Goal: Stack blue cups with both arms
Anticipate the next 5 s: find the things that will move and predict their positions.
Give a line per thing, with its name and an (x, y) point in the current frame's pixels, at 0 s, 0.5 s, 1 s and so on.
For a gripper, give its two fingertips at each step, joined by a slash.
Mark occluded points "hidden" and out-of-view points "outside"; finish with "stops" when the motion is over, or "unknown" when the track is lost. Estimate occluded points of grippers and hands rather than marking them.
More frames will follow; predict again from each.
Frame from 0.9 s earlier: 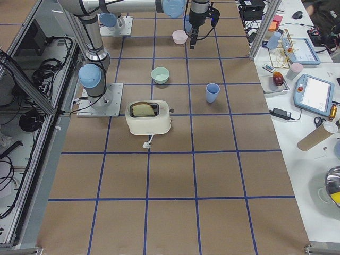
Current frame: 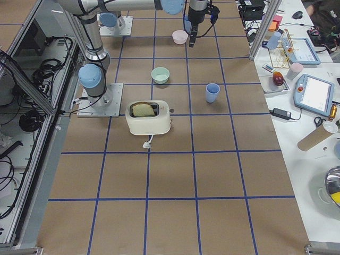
blue cup: (212, 92) (212, 92) (212, 92) (212, 92) (212, 93) (212, 93) (211, 93) (211, 93) (210, 93) (208, 88) (200, 70)
blue cup: (190, 23) (190, 23) (190, 23) (190, 23) (191, 22) (193, 21) (194, 21) (187, 31) (179, 40) (173, 49) (170, 53)
left gripper: outside outside outside outside outside outside (195, 19)/(195, 17) (187, 29)/(188, 26) (180, 39)/(180, 36) (176, 42)/(177, 40) (179, 37)/(179, 34)
right gripper: (191, 47)/(191, 44) (191, 48)/(191, 45) (190, 49)/(191, 46) (197, 55)/(197, 51) (204, 67)/(204, 62) (212, 84)/(211, 79) (217, 98)/(216, 92) (215, 98)/(215, 92) (213, 97)/(213, 93) (210, 92)/(210, 88) (201, 74)/(202, 70)

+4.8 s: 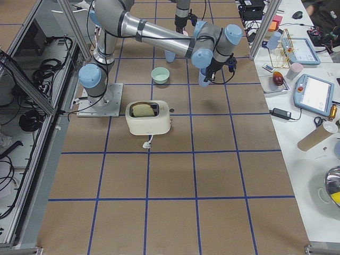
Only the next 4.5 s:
blue cup: (205, 78) (193, 61) (182, 44) (176, 39) (173, 41) (171, 42) (171, 44) (170, 46) stops
right gripper: (207, 81)/(207, 78) (195, 64)/(195, 60) (182, 46)/(183, 43) (176, 41)/(177, 38) (173, 42)/(174, 39) (173, 44)/(174, 41) (179, 47)/(180, 44) (186, 50)/(186, 46) stops

